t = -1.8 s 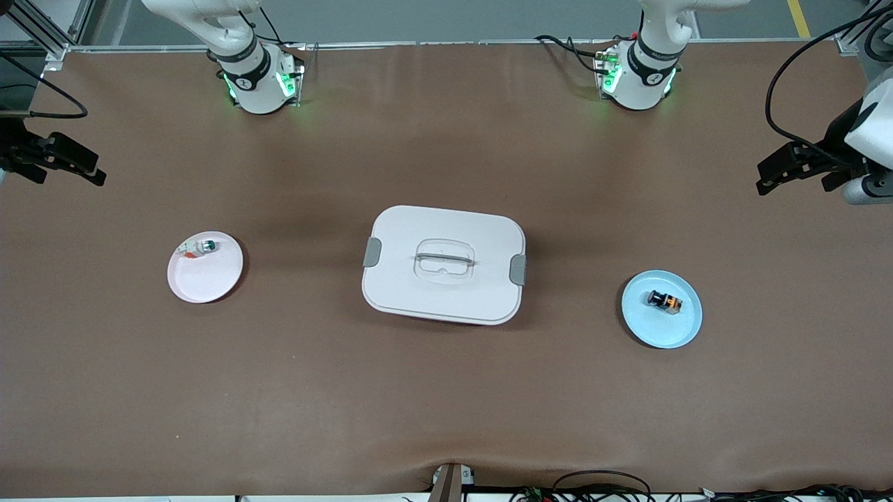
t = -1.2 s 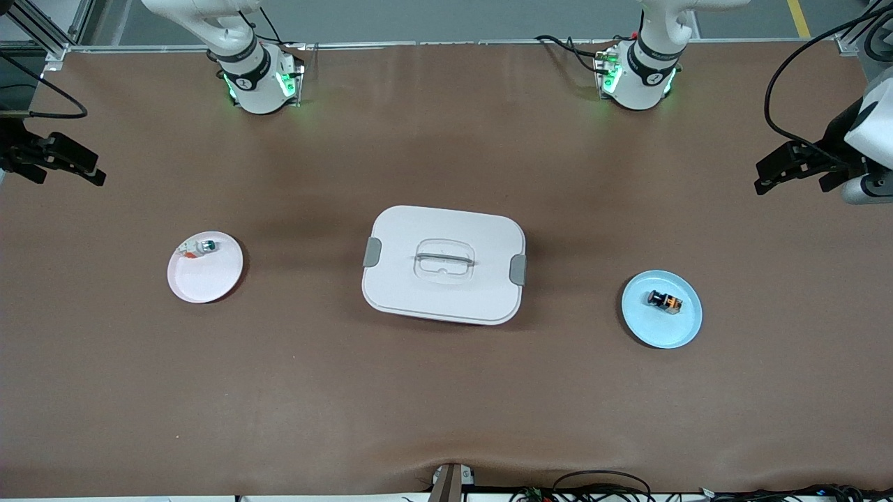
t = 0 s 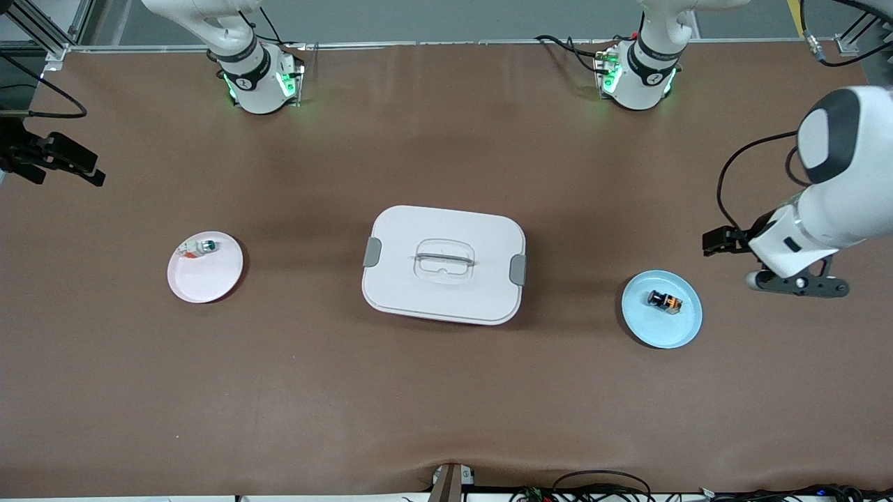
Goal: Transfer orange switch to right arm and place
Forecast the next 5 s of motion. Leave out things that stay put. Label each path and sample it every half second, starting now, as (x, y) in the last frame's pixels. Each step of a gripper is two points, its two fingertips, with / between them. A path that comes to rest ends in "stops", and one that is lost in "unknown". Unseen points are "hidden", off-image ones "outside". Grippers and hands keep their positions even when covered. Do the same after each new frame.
robot's left gripper: (707, 252)/(757, 257) (681, 266)/(724, 279) (664, 281)/(703, 295) (656, 293)/(693, 307) (648, 299)/(684, 312) (648, 301)/(680, 312) (650, 303)/(677, 312) (659, 306)/(688, 315) (677, 270)/(710, 276) (647, 230)/(682, 231) (551, 180)/(584, 170)
robot's right gripper: (45, 179)/(101, 181) (45, 179)/(100, 181) (49, 180)/(105, 181) (49, 180)/(104, 181) (48, 180)/(104, 181) (48, 180)/(103, 181) (47, 180)/(102, 181) (45, 180)/(101, 181) (45, 183)/(101, 185) (82, 224)/(133, 226) (76, 229)/(127, 232)

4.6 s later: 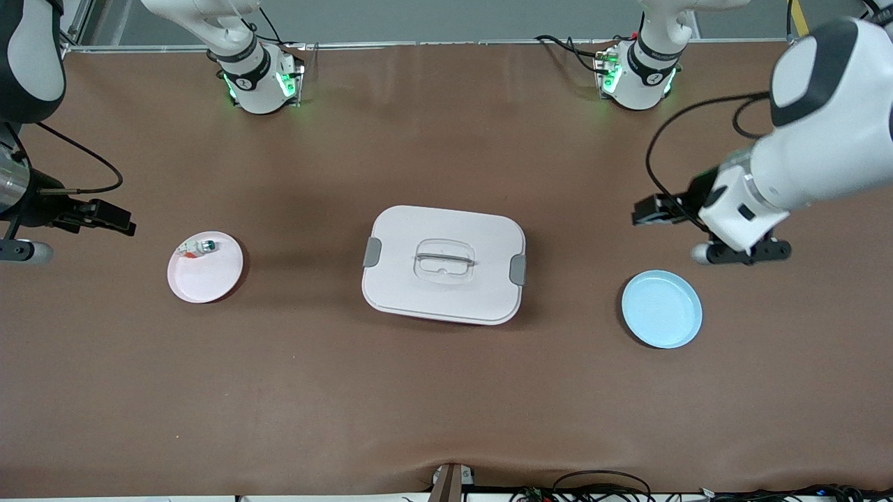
orange and black switch: hidden hidden hidden (373, 162) (349, 168) stops
robot's left gripper: (636, 221)/(671, 220) (535, 176)/(567, 163) (429, 189)/(445, 160) (369, 192)/(376, 160) (345, 197)/(351, 167) stops
robot's right gripper: (81, 227)/(131, 230) (75, 229)/(126, 232) (87, 228)/(139, 229) (182, 228)/(218, 221) (247, 214)/(278, 199) (291, 209)/(322, 193) (311, 197)/(344, 178) (307, 174)/(338, 151) (330, 179)/(363, 157) stops

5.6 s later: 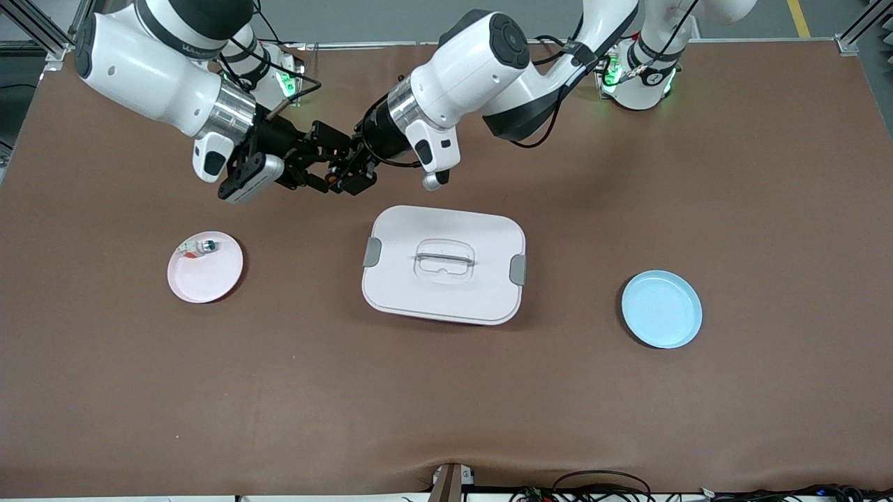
orange and black switch: (339, 167) (339, 167) (336, 166) (336, 166) (335, 167) (327, 182) (295, 209) (216, 229) (173, 234) (172, 243) (180, 257)
robot's left gripper: (332, 188)/(340, 158) (332, 188)/(340, 158) (332, 187)/(340, 157) (332, 189)/(340, 160) (331, 189)/(339, 160) (333, 193)/(344, 154) (362, 222)/(370, 183) (432, 269)/(433, 226) (490, 270)/(499, 233) (552, 272)/(577, 248) (628, 277)/(667, 266)
robot's right gripper: (330, 187)/(362, 167) (329, 184)/(360, 163) (325, 177)/(353, 157) (338, 170)/(352, 159) (338, 170)/(352, 159) (327, 179)/(342, 168) (293, 209)/(308, 197) (210, 235)/(222, 219) (160, 240)/(170, 223) (156, 255)/(163, 239) (165, 268)/(171, 253)

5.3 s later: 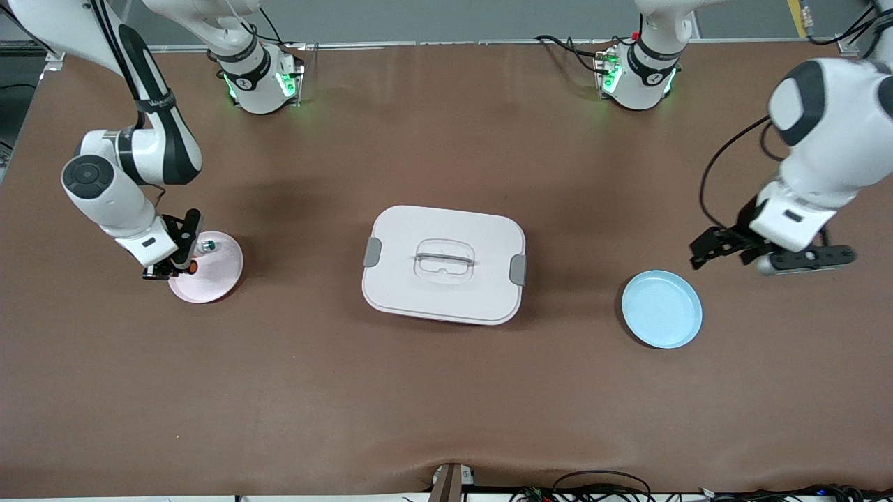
orange and black switch: (186, 265) (201, 270) (206, 272) stops
robot's left gripper: (695, 266)/(741, 261) (742, 249)/(793, 244) (763, 244)/(816, 238) (772, 239)/(826, 232) (776, 233)/(832, 227) (771, 231)/(827, 225) (762, 226)/(818, 221) (769, 225)/(826, 220) (770, 223)/(825, 216) (766, 216)/(823, 213) (766, 215)/(824, 213)
robot's right gripper: (172, 275)/(176, 260) (190, 279)/(193, 265) (197, 279)/(200, 265) (199, 280)/(202, 266) (193, 291)/(201, 258) (174, 276)/(192, 244) (167, 255)/(198, 229) (153, 233)/(193, 218) (120, 222)/(169, 209) (87, 210)/(141, 201) (60, 205)/(118, 196)

